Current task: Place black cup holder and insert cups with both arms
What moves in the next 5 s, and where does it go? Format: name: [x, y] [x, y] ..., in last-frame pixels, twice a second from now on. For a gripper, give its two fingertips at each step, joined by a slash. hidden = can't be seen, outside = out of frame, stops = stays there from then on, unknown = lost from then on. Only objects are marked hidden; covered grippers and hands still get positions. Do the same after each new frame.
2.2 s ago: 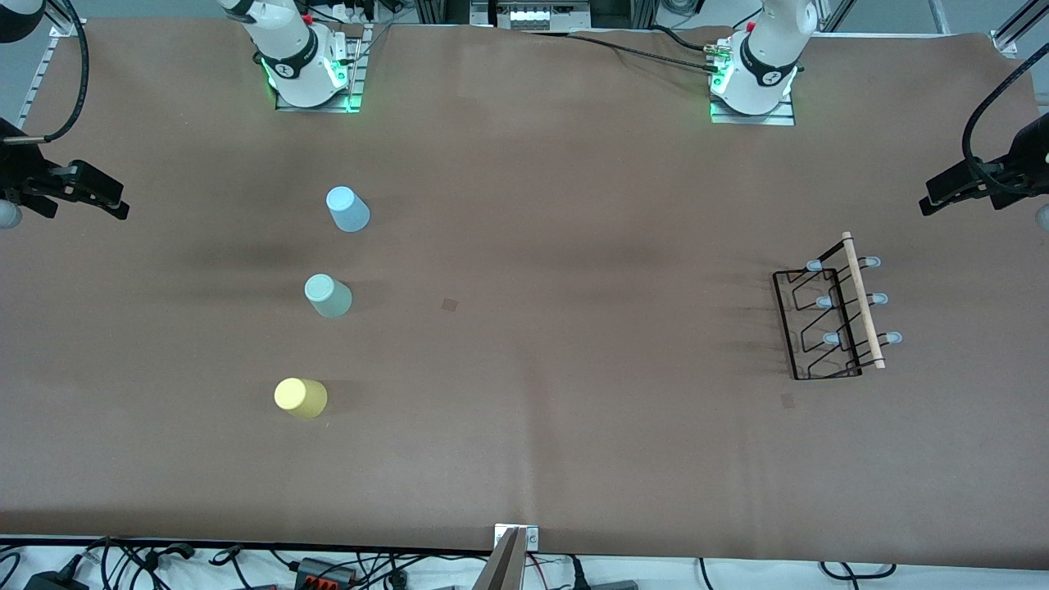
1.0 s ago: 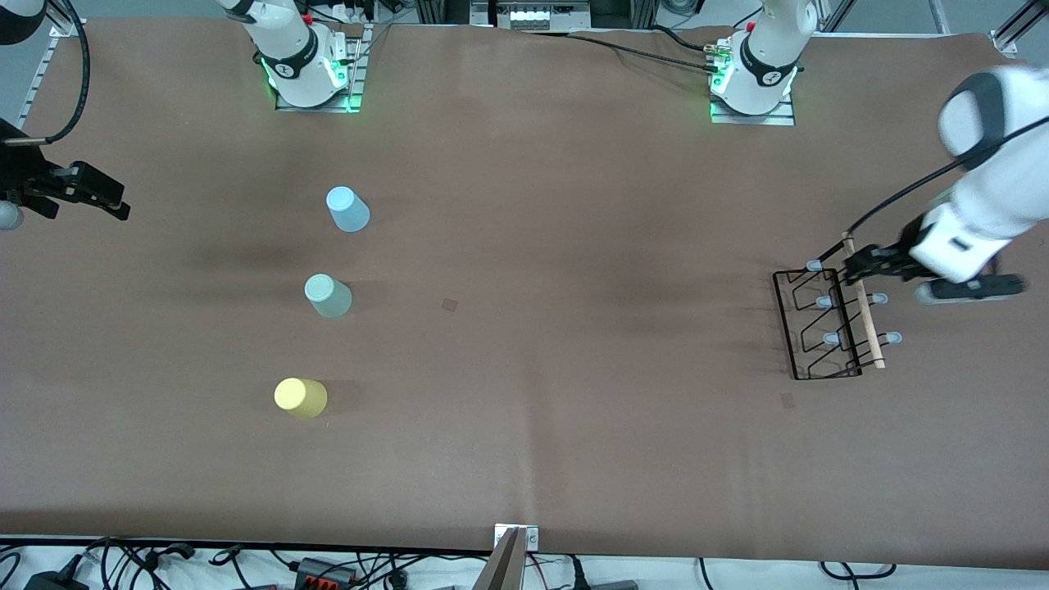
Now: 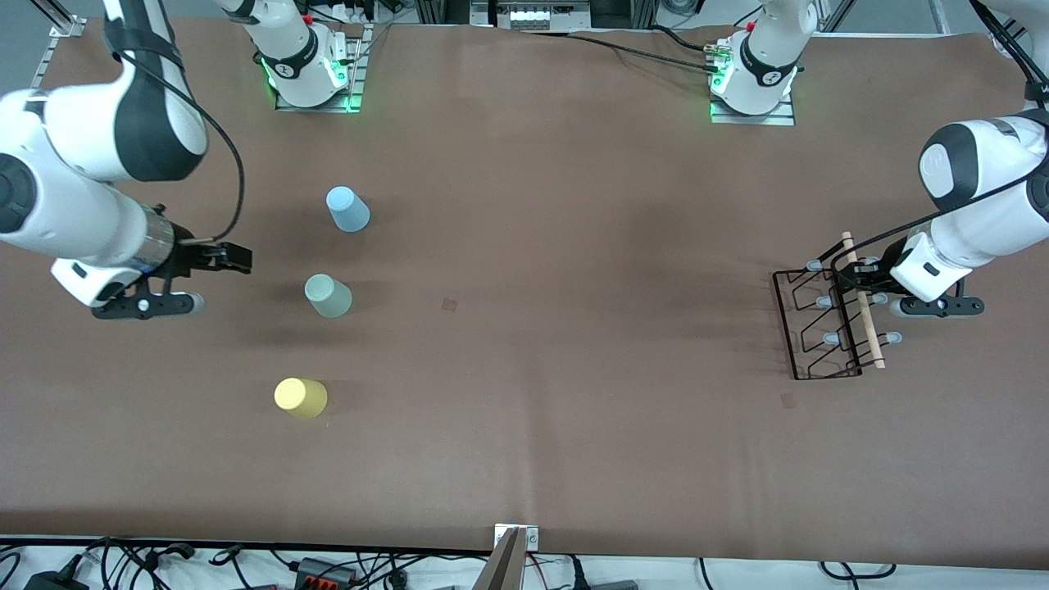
black wire cup holder with wooden handle: [831, 313] [829, 310] [796, 295] [699, 273] [575, 261] [525, 277] [515, 277] stops
pale green cup: [328, 295] [328, 295] [328, 295] [328, 295] [328, 295] [328, 295] [328, 296] [328, 298] [348, 291] [372, 281] [449, 243]
robot's left gripper: [841, 290]/[872, 290] [850, 292]/[861, 292] [823, 275]/[832, 276] [711, 241]/[721, 242] [565, 231]/[574, 233] [512, 260]/[521, 260] [502, 258]/[511, 258] [495, 250]/[503, 251] [493, 257]/[511, 258] [547, 256]/[602, 253] [746, 312]/[802, 306]
robot's right gripper: [189, 272]/[244, 269] [193, 274]/[248, 272] [192, 274]/[247, 272] [213, 281]/[266, 282] [263, 286]/[312, 288] [283, 283]/[327, 286] [296, 285]/[339, 290] [303, 287]/[338, 291] [294, 292]/[325, 294] [337, 272]/[370, 273] [425, 223]/[459, 222]

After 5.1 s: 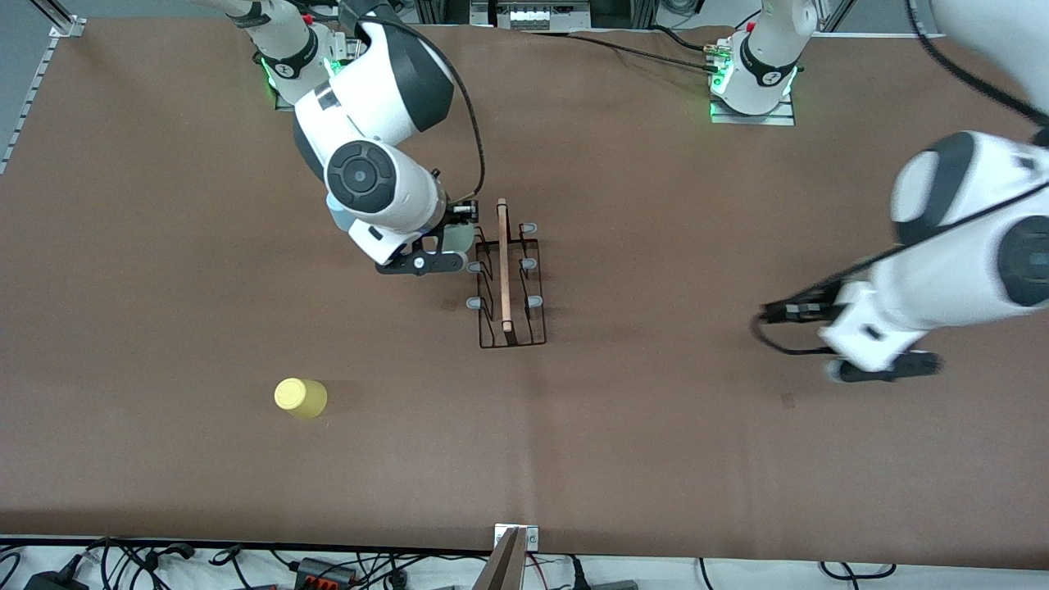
pale green cup: [459, 238] [469, 242] [479, 246] stops
yellow cup: [300, 397] [300, 397] [300, 397] [300, 397] [300, 397] [301, 397] [302, 398] [304, 397] [314, 381] [405, 343] [457, 317]
robot's left gripper: [774, 316]/[831, 310] [982, 235]/outside [914, 231]/[979, 224] stops
robot's right gripper: [429, 221]/[463, 219] [445, 217]/[478, 215] [454, 235]/[487, 234] [414, 249]/[463, 259] [292, 342]/[338, 362] [254, 388]/[300, 395] [275, 399]/[319, 401] [276, 401]/[317, 400] [288, 386]/[321, 383] [376, 347]/[414, 338] [434, 320]/[469, 311]

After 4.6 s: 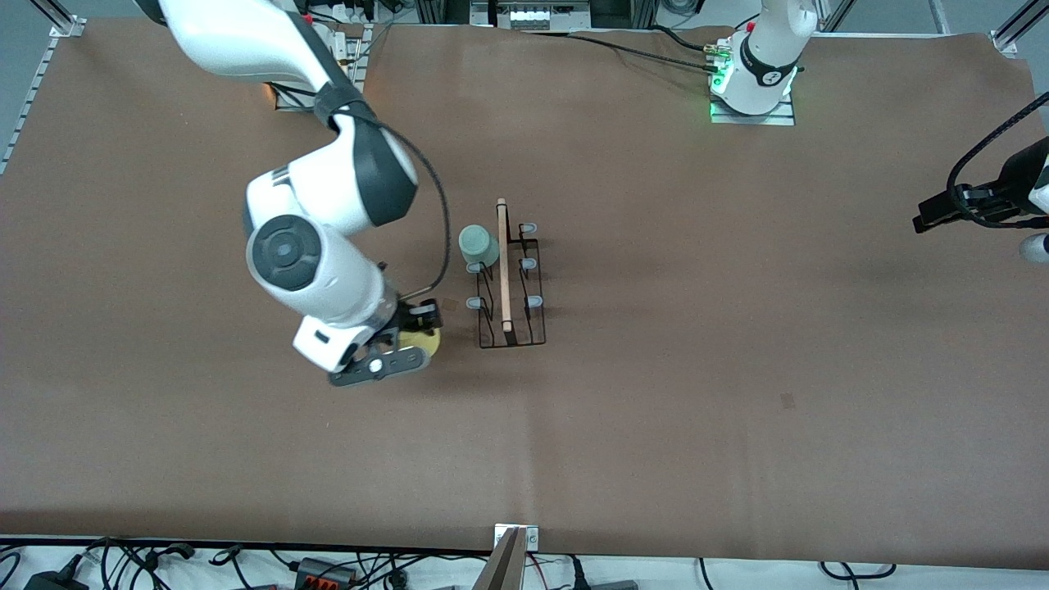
yellow cup: [418, 338] [462, 315] [474, 310] [482, 308] [479, 298] stops
robot's right gripper: [388, 341]/[425, 333] [437, 320]/[473, 311] [452, 322]/[487, 313] [460, 318]/[494, 309] [458, 300]/[493, 291] [463, 296]/[498, 286] [464, 304]/[498, 295] [452, 305]/[501, 297] [310, 311]/[368, 318] [157, 316]/[216, 331] [37, 297]/[100, 304]

